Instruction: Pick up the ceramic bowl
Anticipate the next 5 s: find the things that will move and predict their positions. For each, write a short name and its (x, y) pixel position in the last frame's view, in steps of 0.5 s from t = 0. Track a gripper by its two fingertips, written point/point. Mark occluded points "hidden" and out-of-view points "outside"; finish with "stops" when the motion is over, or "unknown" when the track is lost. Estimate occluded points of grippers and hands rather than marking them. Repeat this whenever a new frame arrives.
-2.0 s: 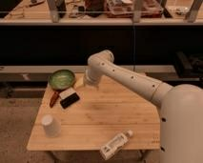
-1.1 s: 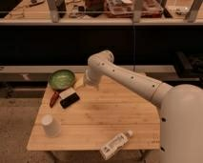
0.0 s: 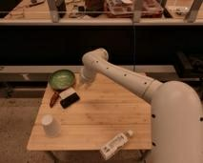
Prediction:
robot's right gripper: (86, 87)/(75, 87) (86, 87)/(74, 87) (85, 82)/(74, 81) (84, 83)/(74, 82) (82, 80)/(72, 79) (81, 81)/(70, 81) (80, 83)/(70, 82) (81, 82)/(70, 82) (82, 84)/(68, 83) (80, 84)/(70, 83) (79, 84)/(69, 84)

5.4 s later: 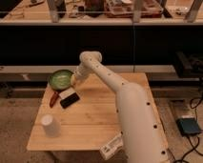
robot's right gripper: (79, 84)/(69, 84) (78, 85)/(68, 85) (80, 85)/(65, 85) (84, 82)/(67, 80) (84, 78)/(67, 75) (80, 76)/(68, 73) (78, 77)/(69, 75) (79, 77)/(69, 75) (78, 78)/(69, 76) (77, 79)/(71, 78) (77, 78)/(72, 76)

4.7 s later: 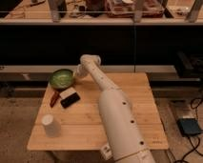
green ceramic bowl: (62, 80) (63, 79) (64, 79) (63, 79) (64, 78) (64, 79) (64, 78) (64, 79) (66, 78) stops
robot's right gripper: (77, 78)/(72, 77) (78, 77)/(73, 76) (77, 77)/(72, 76) (77, 78)/(71, 76) (78, 76)/(72, 74) (77, 75)/(72, 74) (78, 75)/(72, 73) (79, 75)/(74, 73) (80, 73)/(74, 72) stops

